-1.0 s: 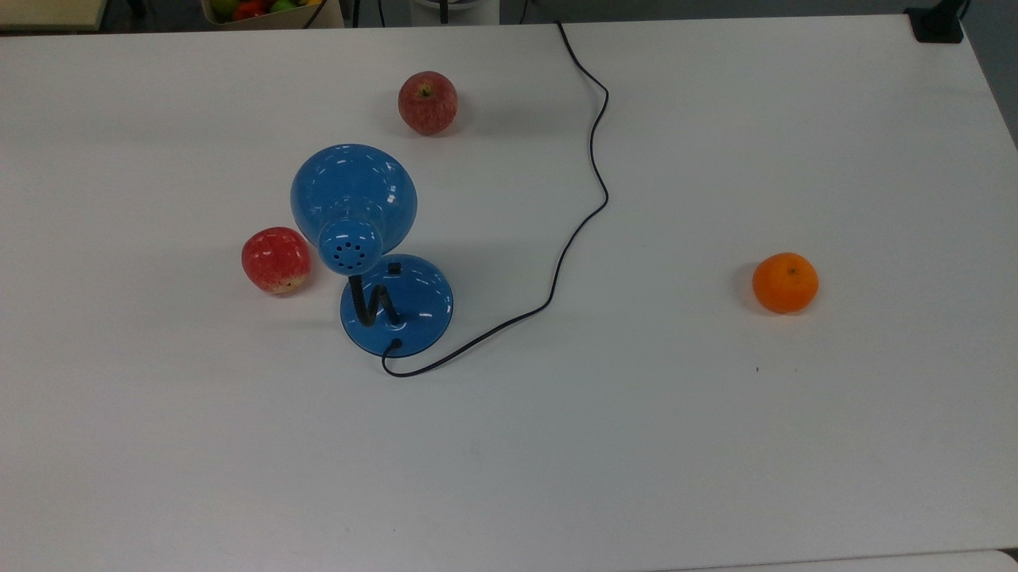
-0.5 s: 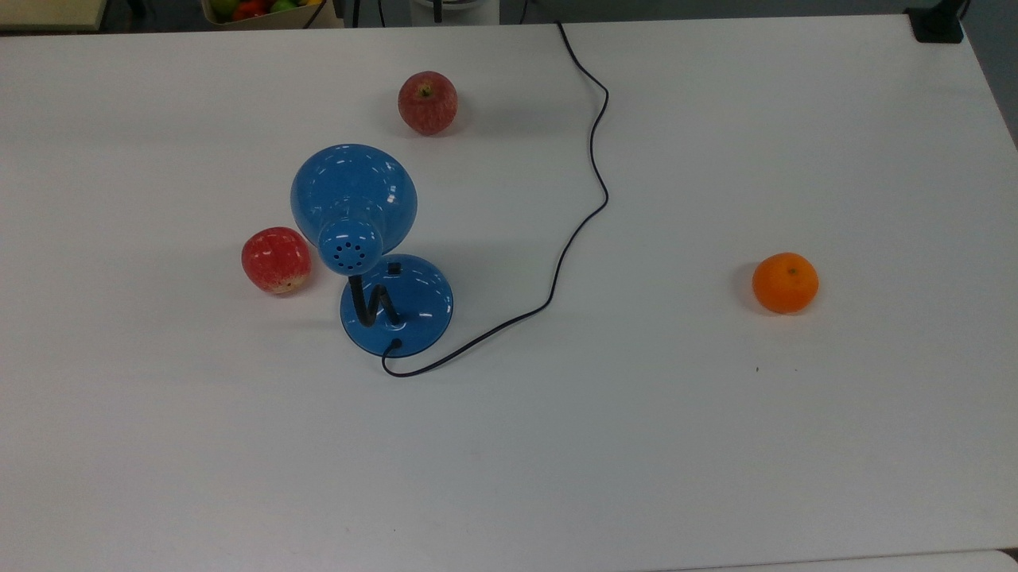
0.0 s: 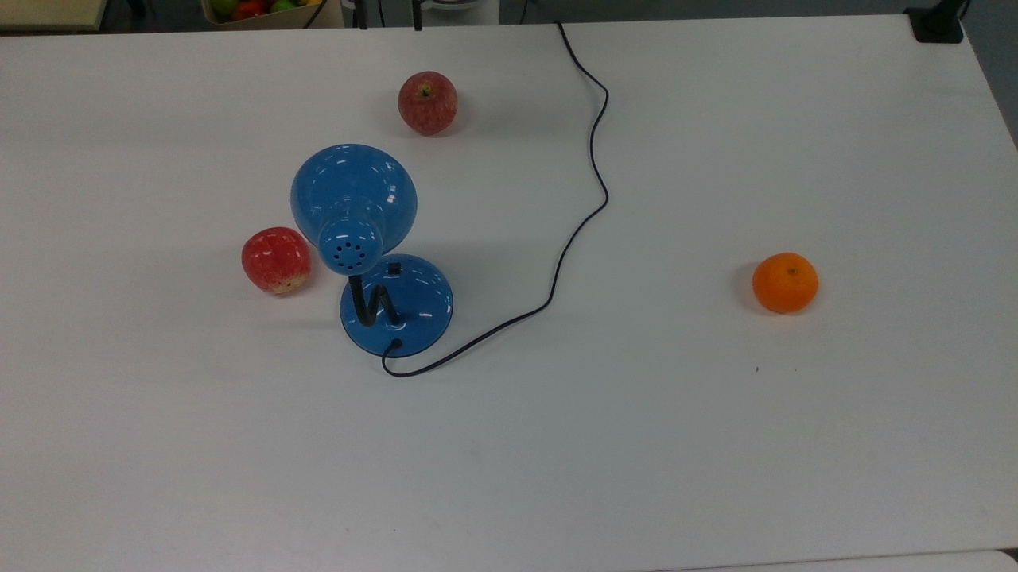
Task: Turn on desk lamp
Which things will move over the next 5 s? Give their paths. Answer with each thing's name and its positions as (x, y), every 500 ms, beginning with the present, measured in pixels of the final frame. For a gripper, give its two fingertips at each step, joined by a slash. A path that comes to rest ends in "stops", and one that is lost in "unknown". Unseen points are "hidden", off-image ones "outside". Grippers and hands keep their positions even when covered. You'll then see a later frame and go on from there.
black robot gripper: (363, 27)/(418, 29) (384, 32)/(394, 32) (384, 89)/(391, 89) (382, 156)/(390, 156) (380, 220)/(388, 220) (379, 259)/(387, 259) (379, 270)/(387, 270) (383, 273)/(391, 273) stops

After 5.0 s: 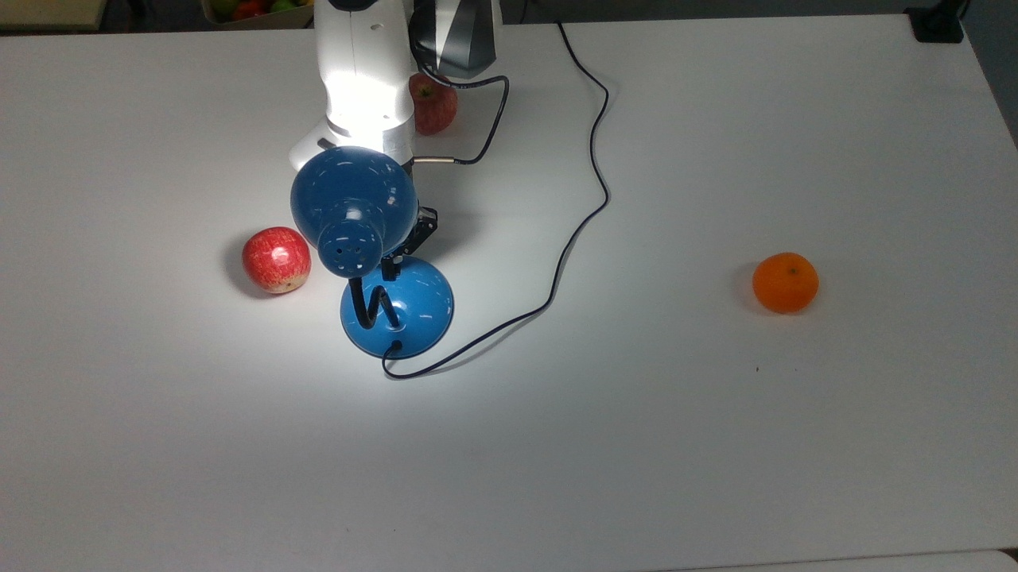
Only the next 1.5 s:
black robot gripper: (385, 278)/(393, 278) (386, 225)/(394, 225) (387, 116)/(396, 116) (388, 56)/(398, 56)

